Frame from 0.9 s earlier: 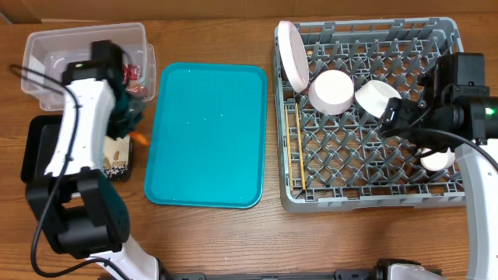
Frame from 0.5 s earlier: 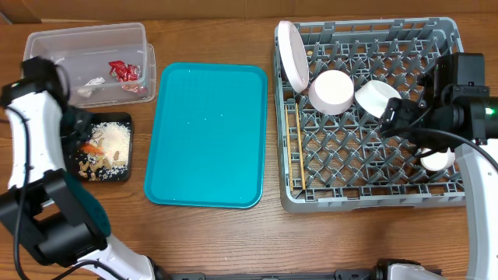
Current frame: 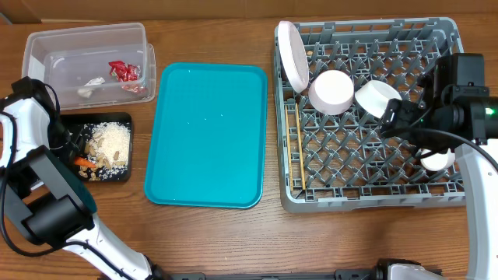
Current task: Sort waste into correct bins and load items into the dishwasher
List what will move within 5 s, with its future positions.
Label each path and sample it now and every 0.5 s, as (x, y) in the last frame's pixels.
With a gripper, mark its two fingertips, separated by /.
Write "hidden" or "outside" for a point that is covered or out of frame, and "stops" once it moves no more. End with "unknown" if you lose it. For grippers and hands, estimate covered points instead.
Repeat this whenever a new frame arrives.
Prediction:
orange carrot: (73, 159) (76, 169) (76, 170) (76, 170) hidden (76, 170) stops
robot's left gripper: (72, 165)/(76, 158) (76, 173)/(84, 159) (72, 163)/(85, 143) (115, 135)/(152, 117) (117, 160)/(158, 145) (114, 177)/(159, 169) (118, 187)/(162, 178) stops
robot's right gripper: (381, 124)/(416, 135) (381, 125)/(416, 136) (379, 125)/(418, 137) (345, 113)/(382, 119) (354, 120)/(395, 126) (372, 155)/(416, 162) (376, 171)/(421, 178) (376, 171)/(421, 179) (374, 163)/(417, 166) (368, 152)/(409, 151) (361, 157)/(401, 156)

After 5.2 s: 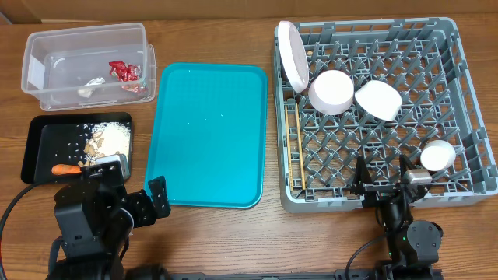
robot's left gripper: (119, 188)/(162, 178) (119, 188)/(162, 178) (119, 191)/(163, 181) (134, 172)/(175, 171) (137, 164)/(178, 165) stops

